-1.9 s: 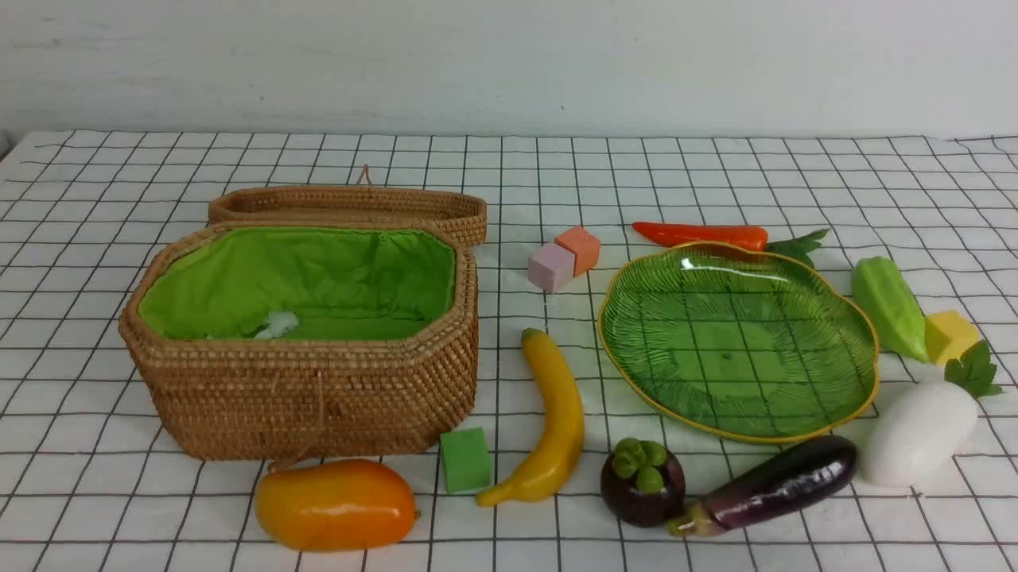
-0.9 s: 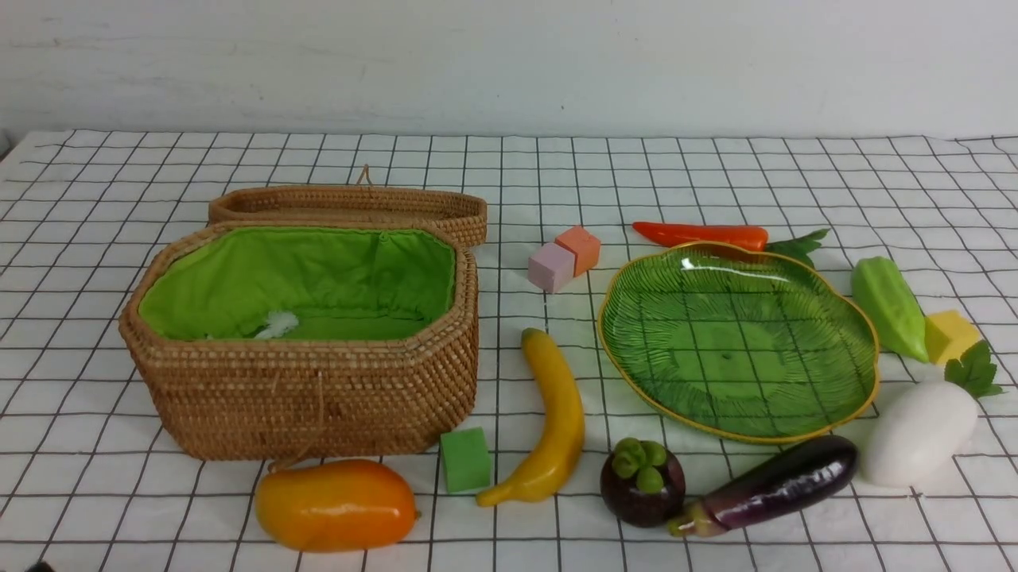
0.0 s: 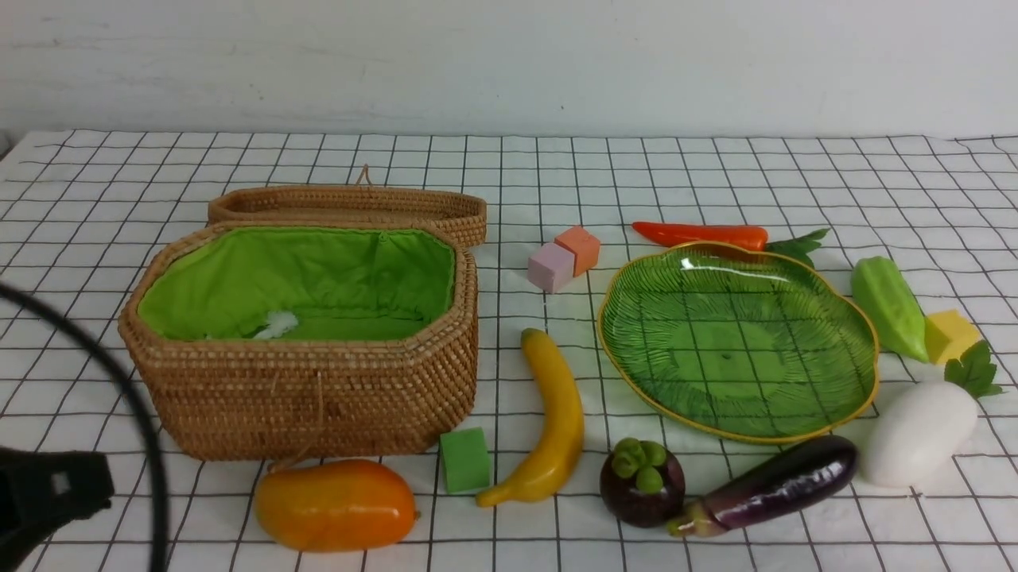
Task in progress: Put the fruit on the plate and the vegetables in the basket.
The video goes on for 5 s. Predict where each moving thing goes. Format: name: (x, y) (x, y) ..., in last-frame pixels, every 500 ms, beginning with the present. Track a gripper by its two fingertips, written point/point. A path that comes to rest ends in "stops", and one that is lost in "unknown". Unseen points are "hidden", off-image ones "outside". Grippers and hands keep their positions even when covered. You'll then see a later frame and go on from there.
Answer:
orange mango: (336, 505) (336, 505) (336, 505) (336, 505) (336, 505) (345, 510) (349, 532) (353, 556) (557, 414) (720, 305) (732, 323)
robot's left gripper: (97, 481)/(97, 481) (209, 506)/(209, 506) outside (306, 549)/(306, 549) (328, 471)/(348, 543) (341, 484)/(349, 555) (334, 524)/outside (342, 542)/outside (488, 444)/(532, 520) (720, 306)/(775, 348) (712, 304)/(769, 348)

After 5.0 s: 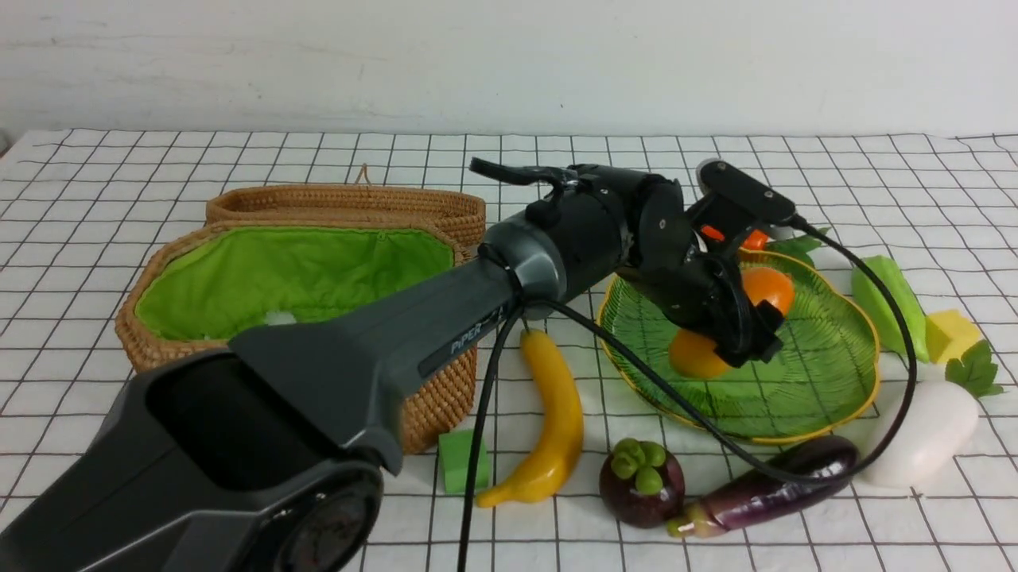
orange mango: (732, 323) (760, 394) (752, 377) (761, 387) (767, 395) stops
yellow banana: (550, 424) (550, 424) (550, 424) (550, 424) (548, 424) (590, 390) (707, 303) (761, 269) (739, 313) (739, 340) (741, 340)
robot's left gripper: (712, 304)/(769, 348) (713, 210)/(773, 238) (592, 356)/(592, 356) (520, 439)/(570, 475) (527, 452)/(572, 487) (544, 420)/(578, 444) (690, 251)/(717, 286) (708, 287)/(728, 322) (697, 287)/(736, 342) (659, 242)/(659, 242) (621, 428)/(661, 472)

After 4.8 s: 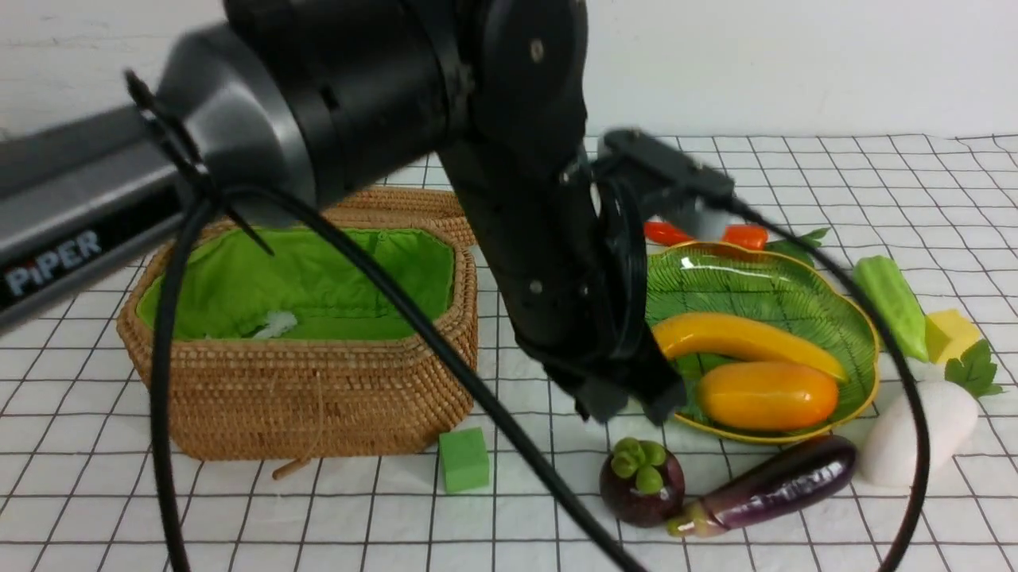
dark purple mangosteen: (643, 483) hidden hidden hidden (708, 275) (698, 275) (709, 257) (721, 238) (697, 311) (681, 364) (687, 358)
purple eggplant: (771, 486) (770, 485) (768, 483) (767, 481) (760, 469) stops
robot's left gripper: (601, 396)/(608, 403) (629, 440)/(685, 506) (618, 449)/(659, 506) (585, 419)/(618, 481) (679, 263)/(735, 308) (677, 262)/(729, 300) (681, 237)/(737, 276) (696, 234)/(759, 262) (692, 226)/(765, 260) (697, 245)/(751, 270) (691, 279)/(691, 279)

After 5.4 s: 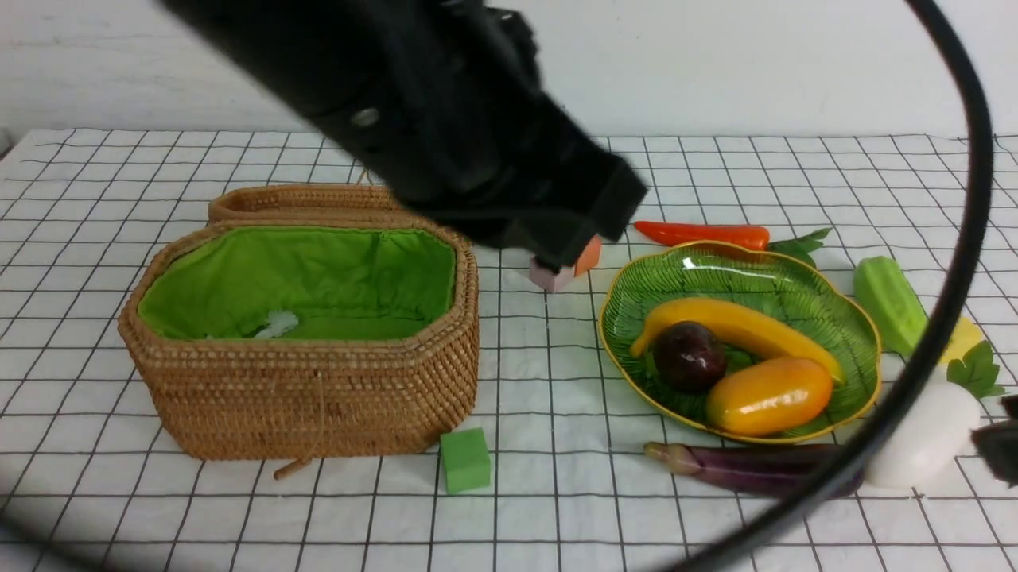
green leaf-shaped plate: (738, 342) (738, 342) (738, 342) (738, 342) (738, 342) (738, 342) (738, 342) (739, 342) (743, 342) (750, 345) (757, 350)
robot's left gripper: (567, 237)/(567, 237) (251, 474)/(251, 474) (91, 493)/(91, 493) (91, 496)/(91, 496) (87, 517)/(87, 517) (88, 516)/(88, 516) (88, 512)/(88, 512) (88, 517)/(88, 517) (87, 520)/(87, 520) (84, 514)/(84, 514) (83, 500)/(83, 500)
robot's right gripper: (991, 445)/outside (870, 463)/(891, 444) (790, 501)/(811, 456) (793, 504)/(809, 449) outside/(781, 514) (743, 526)/(740, 457) (748, 511)/(743, 443) (800, 509)/(806, 440) (793, 513)/(802, 444) (796, 522)/(806, 453) (811, 530)/(821, 460)

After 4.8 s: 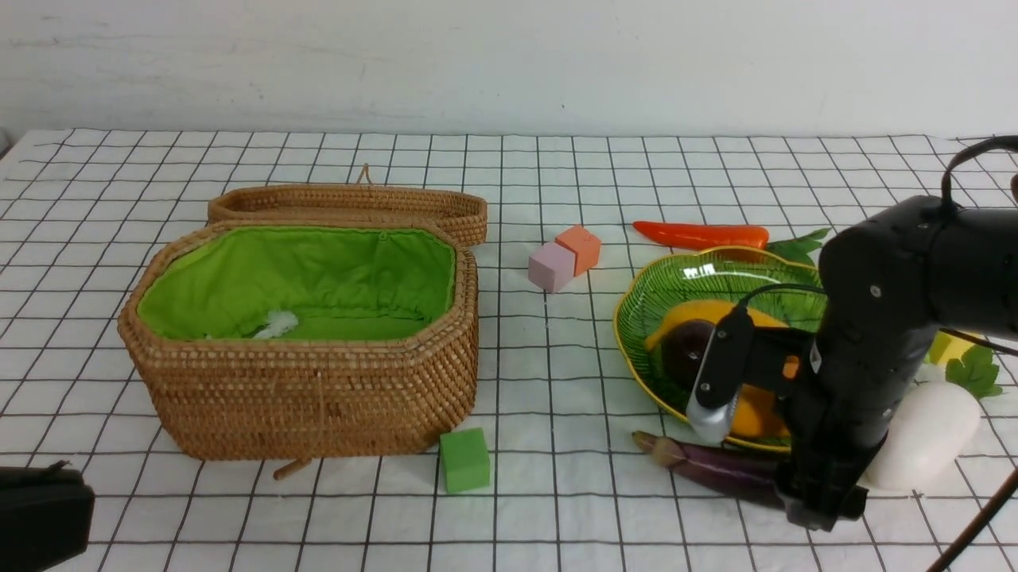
purple eggplant: (746, 474) (742, 472) (736, 472) (730, 482) (546, 331) (318, 140) (348, 278) (359, 334) stops
robot's left gripper: (84, 501)/(84, 501) (82, 505)/(83, 505) (82, 508)/(82, 508) (82, 508)/(82, 509) (29, 412)/(30, 413) outside outside (40, 426)/(41, 427) (81, 447)/(82, 449) (80, 452)/(81, 454) (85, 469)/(86, 471)
robot's right gripper: (800, 518)/(810, 448) (811, 528)/(822, 459) (780, 545)/(798, 480) (768, 557)/(784, 511) (711, 527)/(731, 475) (336, 243)/(376, 195) (336, 273)/(388, 194) (754, 245)/(755, 245) (1000, 420)/outside (949, 382)/outside (936, 389)/(999, 429)

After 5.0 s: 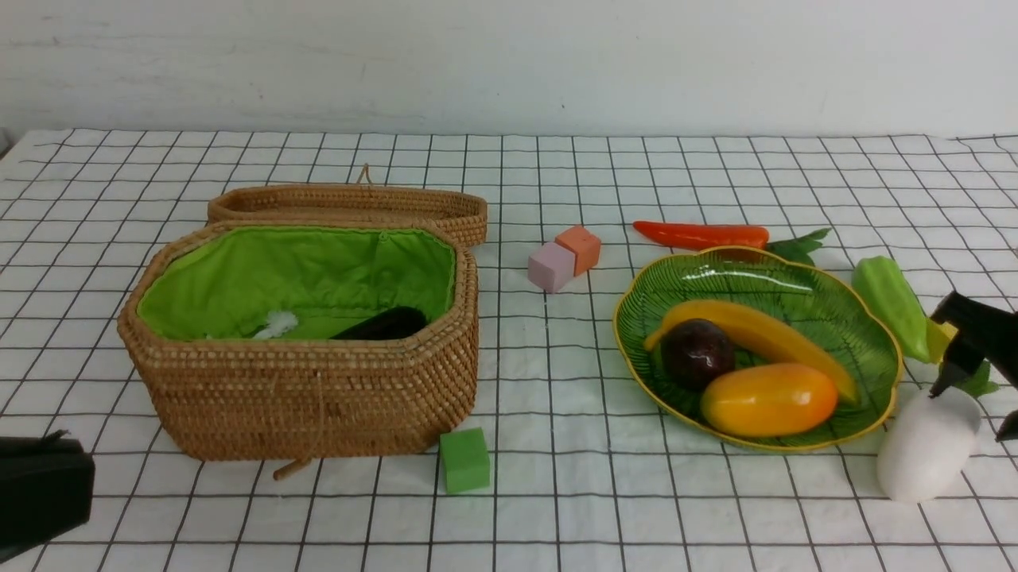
white radish with green leaves: (934, 435) (942, 444) (955, 465) (918, 403) (640, 252) (329, 233) (313, 280) (296, 328) (290, 346) stops
robot's left gripper: (85, 469)/(86, 471) (87, 475)/(89, 477) (90, 475)/(91, 477) (85, 467)/(86, 469) outside outside (30, 401)/(32, 402) (91, 380)/(93, 381) (209, 272)/(210, 273) (277, 268)/(278, 269) (285, 272)/(286, 273)
robot's right gripper: (936, 389)/(999, 429) (926, 399)/(999, 442) (917, 444)/(991, 484) (952, 452)/outside (469, 112)/(536, 104) (261, 197)/(333, 148) (557, 49)/(575, 35) (989, 231)/(1002, 230) (865, 260)/(934, 270) (843, 279)/(902, 288) (848, 289)/(892, 296)

